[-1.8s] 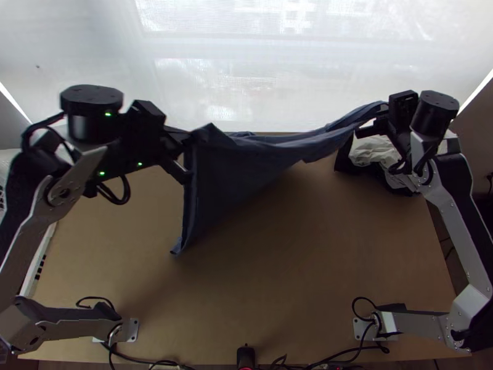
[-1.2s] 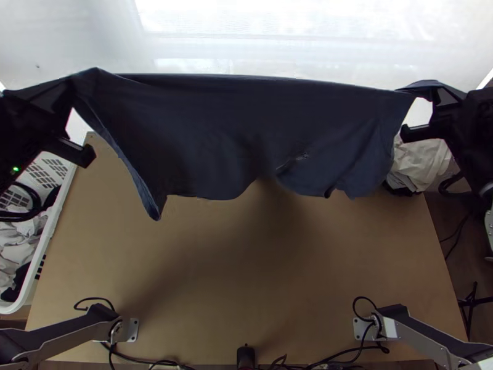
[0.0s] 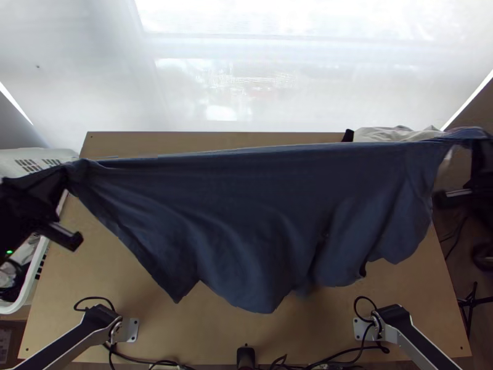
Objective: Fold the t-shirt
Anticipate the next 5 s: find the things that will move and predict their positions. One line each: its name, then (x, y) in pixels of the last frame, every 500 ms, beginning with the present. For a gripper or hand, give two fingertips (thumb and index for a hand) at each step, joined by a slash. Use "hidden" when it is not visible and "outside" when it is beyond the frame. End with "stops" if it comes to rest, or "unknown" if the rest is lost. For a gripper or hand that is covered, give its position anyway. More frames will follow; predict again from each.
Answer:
blue t-shirt: (270, 214) (251, 202) (245, 195) (239, 188) (235, 179) (233, 173) (233, 177) (235, 184) (236, 190) stops
hand on the left: outside outside outside (173, 361)/(153, 347) (170, 351)/(151, 338) (173, 353)/(153, 342) (168, 365)/(153, 358) outside outside outside outside
hand on the right: outside outside outside (286, 361)/(308, 345) (283, 357)/(304, 340) (282, 363)/(304, 347) (298, 368)/(309, 360) outside outside outside outside
robot's left gripper: (70, 160)/(70, 160) (134, 148)/(134, 148) (134, 123)/(134, 123) (149, 119)/(149, 119) (153, 114)/(153, 114) (149, 106)/(149, 106) (150, 115)/(150, 115) (146, 132)/(146, 132) (147, 147)/(147, 147) (150, 159)/(150, 159) (138, 167)/(158, 171)
robot's right gripper: (478, 125)/(479, 124) (371, 107)/(372, 107) (333, 105)/(333, 105) (314, 108)/(315, 108) (304, 103)/(304, 103) (303, 98)/(303, 98) (301, 108)/(301, 108) (303, 127)/(303, 127) (303, 143)/(303, 143) (302, 159)/(302, 159) (292, 167)/(312, 158)

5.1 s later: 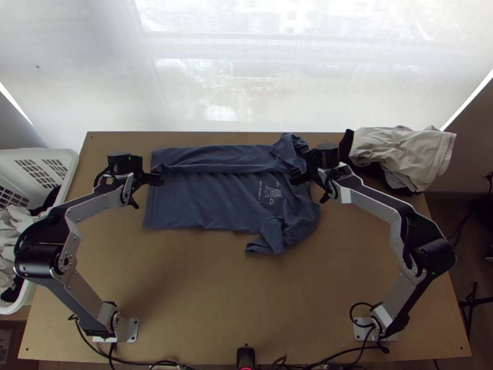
robot's left gripper: (135, 167)/(157, 171) (128, 189)/(150, 192) (134, 213)/(156, 215) (138, 222)/(158, 224) (150, 225)/(155, 225) (156, 223)/(156, 223) (156, 223)/(156, 223) (156, 223)/(156, 223) (154, 223)/(154, 223) (145, 227)/(145, 227) (133, 233)/(133, 233)
robot's right gripper: (293, 166)/(314, 156) (309, 166)/(334, 157) (317, 167)/(344, 158) (314, 172)/(341, 162) (307, 194)/(332, 181) (285, 247)/(302, 227) (279, 262)/(292, 243) (276, 252)/(278, 248) (286, 243)/(286, 243) (300, 238)/(300, 238) (308, 243)/(308, 243)

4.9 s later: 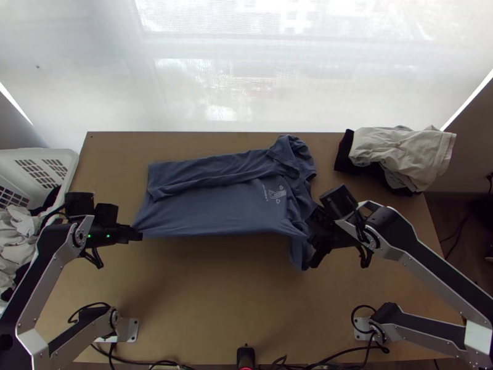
blue t-shirt: (238, 199) (240, 200) (243, 200) (245, 201) (243, 196) (242, 191) (242, 189) stops
robot's left gripper: (135, 233)/(135, 233) (125, 236)/(125, 236) (123, 238)/(123, 238) (128, 218)/(128, 218) (135, 188)/(135, 188) (143, 179)/(143, 179) (148, 172)/(148, 172) (151, 175)/(151, 175) (150, 178)/(150, 178) (135, 181)/(156, 182) (136, 193)/(157, 193)
robot's right gripper: (307, 241)/(307, 241) (312, 251)/(312, 251) (310, 253)/(310, 253) (304, 206)/(304, 206) (301, 169)/(301, 169) (301, 159)/(301, 159) (303, 159)/(303, 159) (303, 155)/(303, 154) (295, 152)/(297, 150) (289, 153)/(308, 141) (266, 185)/(284, 169)

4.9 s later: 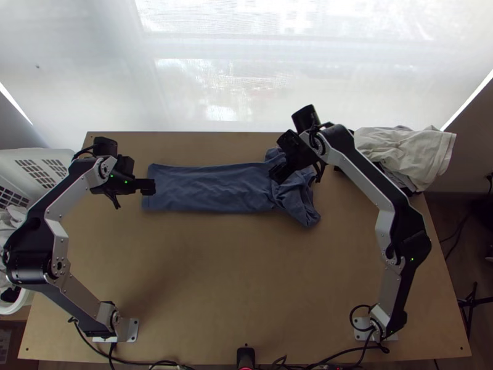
blue t-shirt: (240, 187) (241, 187) (241, 187) (241, 187) (243, 183) (253, 182) (265, 183) (269, 184) (272, 184) stops
robot's left gripper: (134, 192)/(156, 192) (140, 195)/(161, 195) (155, 196)/(160, 196) (156, 188)/(156, 188) (162, 167)/(162, 167) (187, 159)/(188, 159) (224, 159)/(225, 159) (257, 165)/(258, 166) (276, 176)/(276, 176) (283, 182)/(284, 182) (255, 171)/(273, 183)
robot's right gripper: (268, 177)/(287, 162) (261, 201)/(278, 184) (261, 206)/(277, 189) (262, 211)/(278, 195) (263, 212)/(278, 197) (269, 197)/(287, 181) (307, 194)/(329, 179) (326, 210)/(350, 197) (331, 214)/(356, 202) (332, 217)/(357, 204) (321, 209)/(344, 195)

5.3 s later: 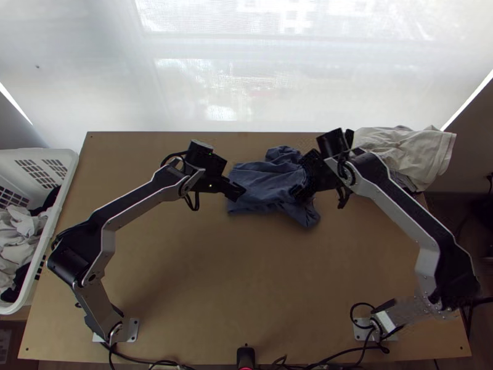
blue t-shirt: (275, 186) (275, 186) (275, 186) (275, 186) (275, 186) (276, 185) (280, 181) (285, 177) (294, 171) (347, 148) (412, 123)
robot's left gripper: (230, 182)/(248, 193) (232, 192)/(249, 203) (226, 191)/(244, 203) (200, 183)/(220, 195) (178, 194)/(199, 205) (176, 197)/(197, 208) (176, 199)/(197, 209) (176, 199)/(197, 209) (177, 199)/(198, 210) (177, 202)/(197, 213) (176, 204)/(197, 215)
robot's right gripper: (288, 194)/(308, 178) (272, 209)/(289, 194) (274, 205)/(293, 188) (269, 213)/(283, 189) (263, 213)/(275, 189) (260, 212)/(271, 189) (260, 201)/(267, 187) (272, 191)/(273, 190) (295, 153)/(296, 151) (353, 119)/(356, 118) (434, 89)/(437, 89)

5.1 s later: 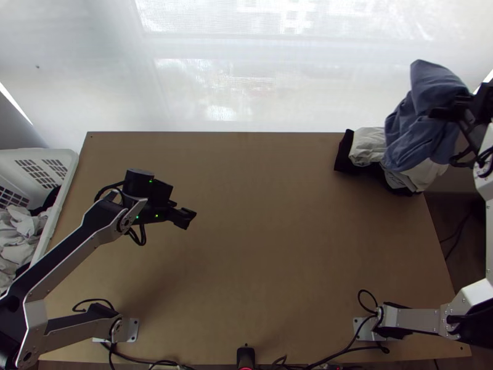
blue t-shirt: (425, 118) (478, 119) (443, 129) (406, 149) (403, 150) stops
robot's left gripper: (176, 205)/(196, 216) (173, 209)/(194, 220) (167, 211)/(188, 221) (165, 214)/(186, 223) (165, 216)/(186, 225) (164, 218)/(185, 227) (159, 226)/(180, 236) (137, 211)/(163, 220) (108, 223)/(138, 228) (98, 233)/(127, 232) (95, 235)/(123, 232)
robot's right gripper: (455, 87)/(457, 87) outside (449, 104)/(451, 105) (394, 130)/(395, 131) (366, 151)/(389, 153) (372, 130)/(397, 131) (367, 141)/(390, 143) (373, 132)/(404, 132) (358, 207)/(391, 203) (362, 225)/(392, 228) (361, 228)/(388, 234)

